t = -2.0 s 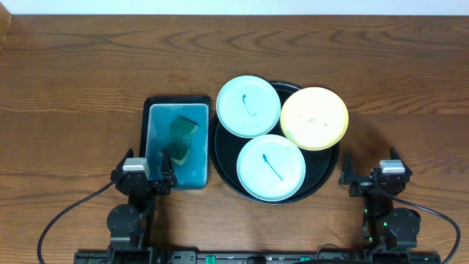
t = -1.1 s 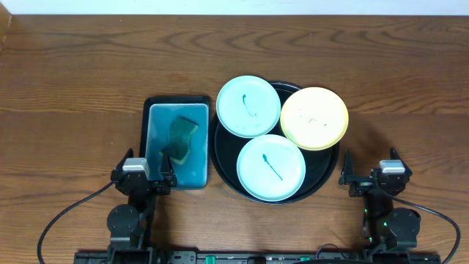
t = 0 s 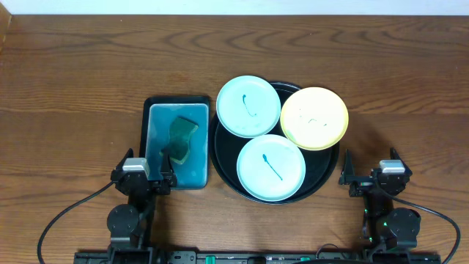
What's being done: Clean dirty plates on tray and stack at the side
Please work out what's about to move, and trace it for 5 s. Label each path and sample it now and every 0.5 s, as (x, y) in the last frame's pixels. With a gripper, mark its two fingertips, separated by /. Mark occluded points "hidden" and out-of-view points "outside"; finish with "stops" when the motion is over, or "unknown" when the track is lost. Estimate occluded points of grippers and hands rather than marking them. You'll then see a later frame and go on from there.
robot's left gripper: (139, 147)/(173, 153) (139, 147)/(173, 153) (138, 147)/(172, 153) (139, 146)/(173, 153) (144, 155)/(176, 159) (147, 155)/(179, 159) (151, 167)/(182, 170) (151, 159)/(187, 163) (152, 147)/(186, 151) (154, 125)/(184, 134) (171, 127)/(196, 142)
robot's right gripper: (348, 150)/(390, 149) (348, 150)/(390, 149) (348, 150)/(390, 149) (349, 150)/(390, 149) (348, 150)/(387, 151) (348, 148)/(386, 152) (346, 152)/(385, 153) (330, 146)/(366, 140) (323, 142)/(357, 135) (319, 147)/(351, 142) (316, 148)/(346, 144)

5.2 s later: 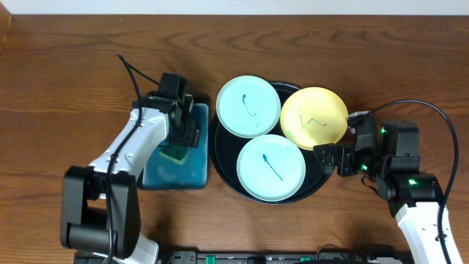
robot's left gripper: (173, 132)/(196, 146) (176, 129)/(195, 141) (175, 134)/(193, 145) (179, 138)/(190, 145) (179, 140)/(187, 145) (178, 140)/(189, 146) (177, 137)/(190, 144) (178, 142)/(189, 148) (181, 146)/(183, 147) (183, 143)/(185, 144) (178, 144)/(191, 143)

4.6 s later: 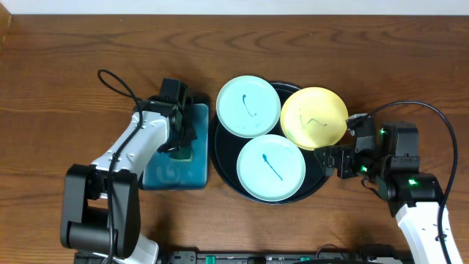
robot's left gripper: (182, 144)/(187, 144) (178, 144)/(191, 143) (178, 148)/(191, 147) (185, 147)/(187, 147) (182, 140)/(184, 140) (179, 142)/(187, 143) (175, 142)/(190, 144) (176, 145)/(190, 147) (186, 149)/(188, 149) (187, 148)/(190, 149) (195, 141)/(197, 141)

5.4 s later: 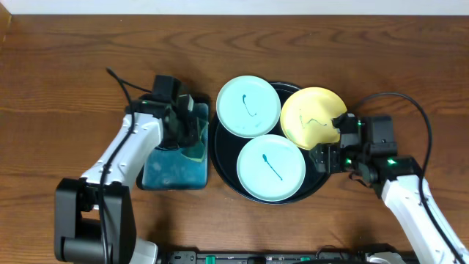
green and yellow sponge: (193, 139) (191, 133) (189, 128) (181, 125) (171, 122) (172, 126) (183, 131) (186, 128) stops
robot's left gripper: (197, 140)/(200, 141) (191, 136)/(193, 136) (192, 129)/(194, 130) (184, 125)/(187, 126) (174, 123)/(177, 124) (176, 127)/(179, 128) (188, 135)/(190, 135) (184, 128)/(186, 128) stops
robot's right gripper: (311, 153)/(334, 151) (296, 160)/(314, 156) (300, 160)/(306, 159) (301, 159)/(305, 159) (301, 159)/(304, 159) (301, 159)/(304, 159) (302, 159)/(304, 159) (302, 160)/(304, 159) (302, 160)/(304, 160) (302, 160)/(304, 160) (284, 161)/(312, 157)

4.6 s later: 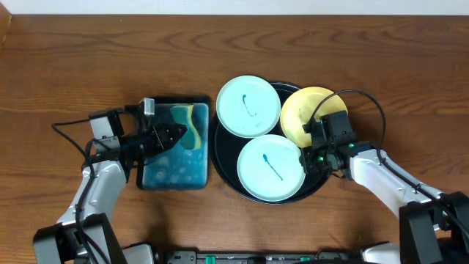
green and yellow sponge: (187, 127) (187, 127) (187, 127) (187, 127) (187, 127) (187, 127) (187, 128) (185, 132) (182, 136) (179, 141) (171, 139)
robot's left gripper: (187, 129)/(188, 130) (187, 129)/(188, 130) (187, 129)/(188, 130) (187, 130)/(188, 130) (187, 130)/(188, 130) (187, 130)/(189, 131) (187, 131)/(189, 131) (187, 132)/(189, 132) (193, 144)/(195, 145) (181, 142)/(183, 142) (171, 139)/(174, 139)
robot's right gripper: (301, 161)/(305, 160) (284, 161)/(312, 156) (301, 162)/(301, 162) (301, 163)/(301, 163) (300, 164)/(302, 164) (298, 166)/(301, 166) stops

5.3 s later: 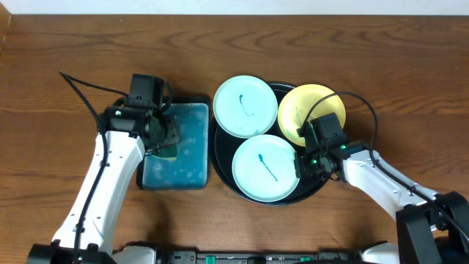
green and yellow sponge: (166, 136) (167, 129) (187, 131) (225, 134) (263, 152) (271, 162) (272, 162) (268, 163) (263, 162) (264, 159) (276, 169)
robot's left gripper: (167, 138)/(170, 138) (168, 130)/(171, 130) (184, 135)/(186, 136) (241, 127)/(243, 128) (268, 155)/(270, 156) (271, 162)/(273, 162) (273, 165)/(276, 165) (267, 169)/(270, 169) (250, 164)/(252, 164) (268, 154)/(270, 155) (276, 171)/(278, 173)

